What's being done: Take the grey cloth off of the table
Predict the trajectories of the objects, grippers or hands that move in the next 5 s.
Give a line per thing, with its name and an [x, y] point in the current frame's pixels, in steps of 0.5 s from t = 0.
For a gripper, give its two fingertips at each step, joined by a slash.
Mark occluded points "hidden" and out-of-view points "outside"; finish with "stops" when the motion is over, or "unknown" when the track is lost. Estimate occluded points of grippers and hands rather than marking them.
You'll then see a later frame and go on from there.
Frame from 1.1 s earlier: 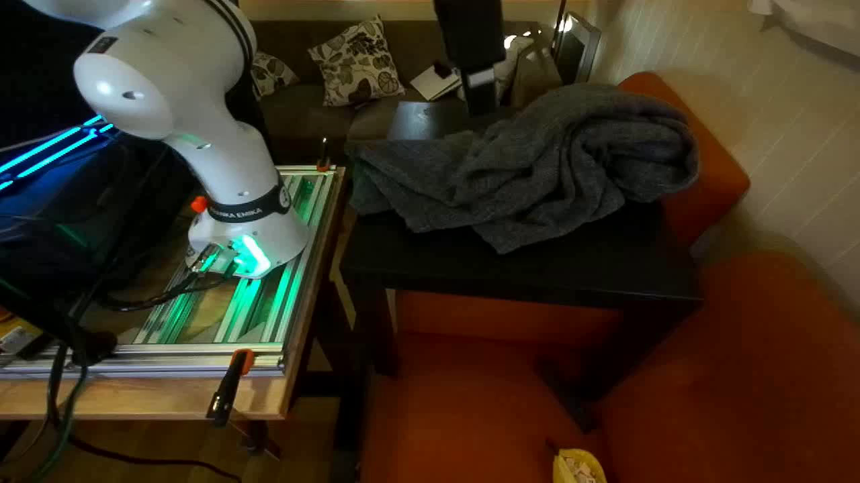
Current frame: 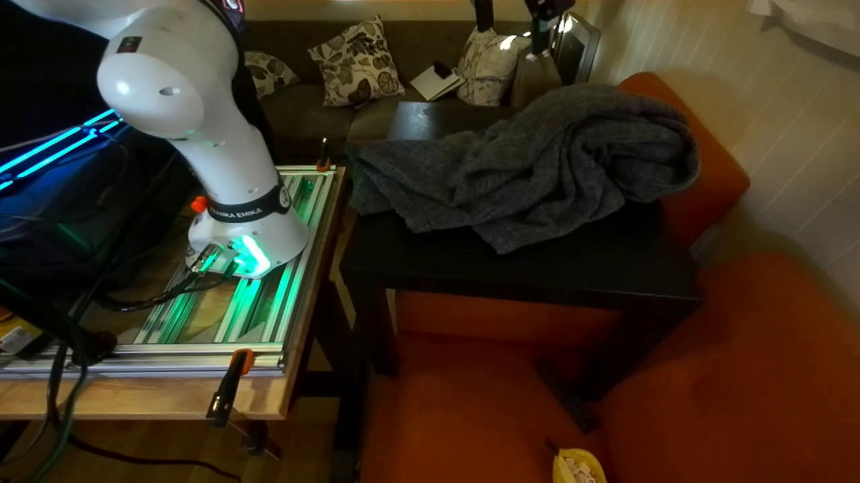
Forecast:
grey cloth: [537, 165] [537, 165] [537, 165] [538, 166] [540, 172] [565, 162] [607, 139] [689, 153] [709, 166] [724, 248] [738, 340]
gripper: [540, 51]/[490, 31] [601, 74]/[548, 63] [608, 75]/[554, 66] [615, 105]/[566, 98] [618, 152]/[592, 148] [618, 146]/[611, 144] [729, 32]/[722, 30] outside outside outside outside

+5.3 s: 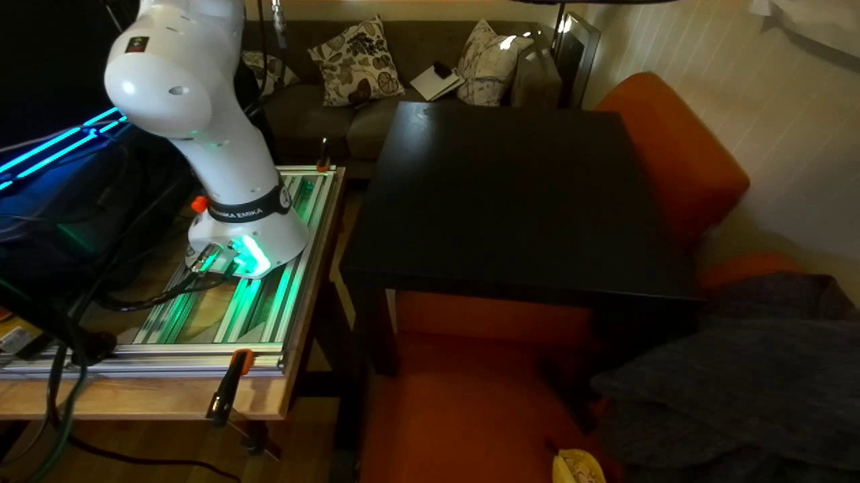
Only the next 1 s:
grey cloth: [746, 389] [664, 405] [582, 421]

